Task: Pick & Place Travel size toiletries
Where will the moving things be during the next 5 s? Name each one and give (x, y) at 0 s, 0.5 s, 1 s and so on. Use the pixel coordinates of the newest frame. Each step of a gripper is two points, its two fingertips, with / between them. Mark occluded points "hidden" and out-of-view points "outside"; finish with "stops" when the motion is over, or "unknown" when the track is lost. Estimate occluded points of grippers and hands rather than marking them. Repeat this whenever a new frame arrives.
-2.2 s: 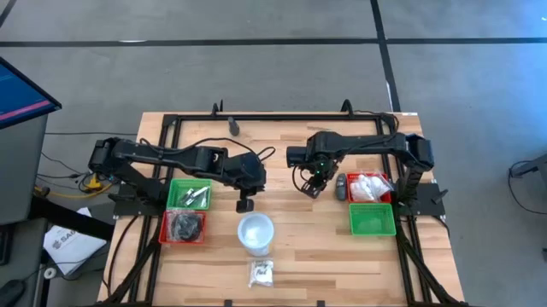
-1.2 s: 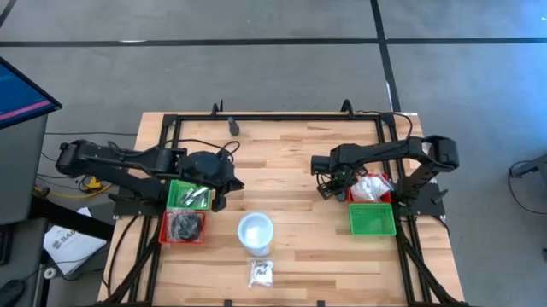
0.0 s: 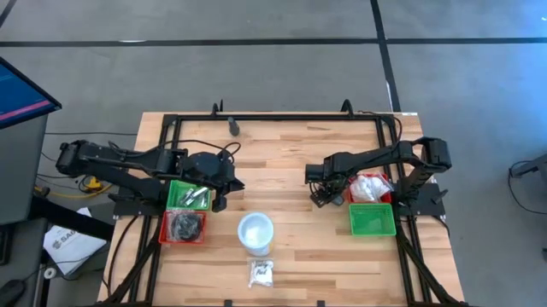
dark grey toiletry bottle: (338, 193) (338, 194) (336, 195) (336, 198) (341, 206) hidden hidden hidden hidden hidden (371, 219)
robot's left gripper: (245, 186)/(245, 188) (245, 186)/(245, 188) (245, 186)/(245, 188) (245, 185)/(245, 188) (245, 185)/(245, 188) (245, 185)/(245, 188) (245, 185)/(245, 187) (246, 185)/(246, 187) (246, 185)/(246, 187) (246, 183)/(246, 185) (242, 157)/(243, 159)
robot's right gripper: (326, 199)/(336, 191) (327, 206)/(336, 197) (326, 204)/(333, 197) (325, 206)/(331, 197) (331, 216)/(337, 206) (347, 222)/(354, 213) (363, 224)/(371, 216) (367, 225)/(376, 218) (368, 225)/(378, 216) (363, 223)/(372, 214) (339, 215)/(346, 205)

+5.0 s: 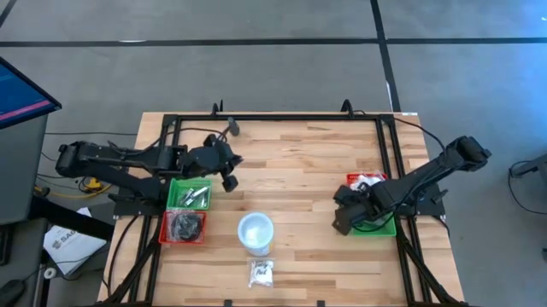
robot's left gripper: (242, 157)/(243, 159) (240, 146)/(242, 149) (232, 128)/(235, 130) (230, 122)/(237, 126) (228, 116)/(239, 122) (227, 114)/(239, 118) (229, 115)/(240, 119) (229, 113)/(240, 118) stops
robot's right gripper: (339, 215)/(346, 205) (321, 212)/(326, 202) (312, 205)/(317, 194) (307, 203)/(312, 193) (302, 203)/(306, 193) stops

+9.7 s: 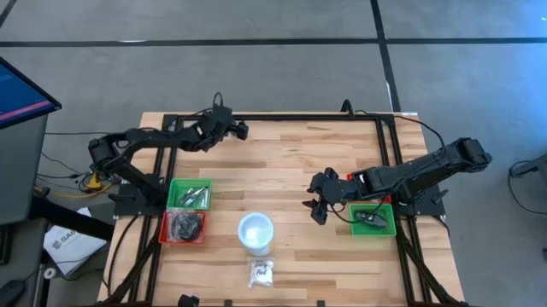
robot's left gripper: (226, 114)/(244, 120) (225, 115)/(243, 120) (229, 120)/(246, 126) (231, 119)/(248, 124) (230, 108)/(247, 114) (233, 109)/(250, 117) (232, 111)/(248, 118) (228, 117)/(245, 125) (233, 120)/(249, 127) (235, 122)/(251, 128) (242, 125)/(249, 127)

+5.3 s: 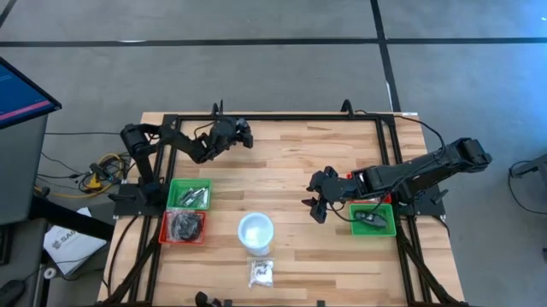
dark grey toiletry bottle: (240, 126) (243, 129) (249, 139) (256, 150) (262, 161) (264, 173) (265, 175) (266, 175) (267, 175) (274, 177) (280, 179)
robot's left gripper: (243, 125)/(249, 128) (246, 128)/(252, 130) (250, 128)/(256, 131) (257, 133)/(262, 138) (265, 157)/(267, 166) (268, 170)/(269, 180) (270, 169)/(271, 179) (270, 169)/(271, 180) (271, 169)/(272, 179) (271, 169)/(272, 179) (289, 174)/(289, 184)
robot's right gripper: (301, 201)/(305, 190) (301, 201)/(305, 191) (301, 201)/(305, 190) (301, 201)/(305, 190) (301, 201)/(305, 191) (301, 201)/(305, 191) (294, 199)/(298, 189) (284, 190)/(287, 180) (282, 187)/(285, 176) (280, 188)/(283, 173) (276, 193)/(278, 178)

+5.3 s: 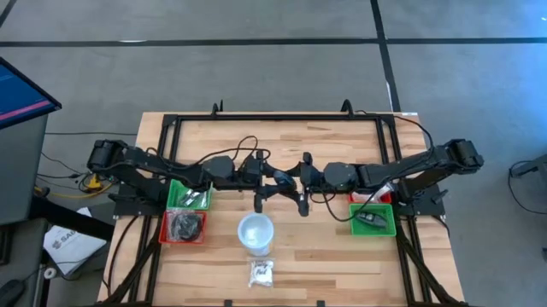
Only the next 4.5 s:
dark grey toiletry bottle: (285, 180) (285, 180) (285, 179) (300, 177) (338, 195) (362, 207) (365, 215) stops
robot's left gripper: (290, 176)/(290, 186) (290, 175)/(290, 186) (290, 175)/(290, 187) (279, 173)/(279, 186) (278, 175)/(278, 187) (278, 174)/(279, 186) (278, 176)/(278, 188) (278, 176)/(278, 188) (278, 177)/(278, 188) (276, 198)/(272, 210)
robot's right gripper: (276, 191)/(278, 175) (276, 190)/(277, 179) (276, 190)/(278, 179) (292, 188)/(294, 177) (339, 208)/(343, 199) (364, 221)/(370, 213) (372, 229)/(377, 222) stops

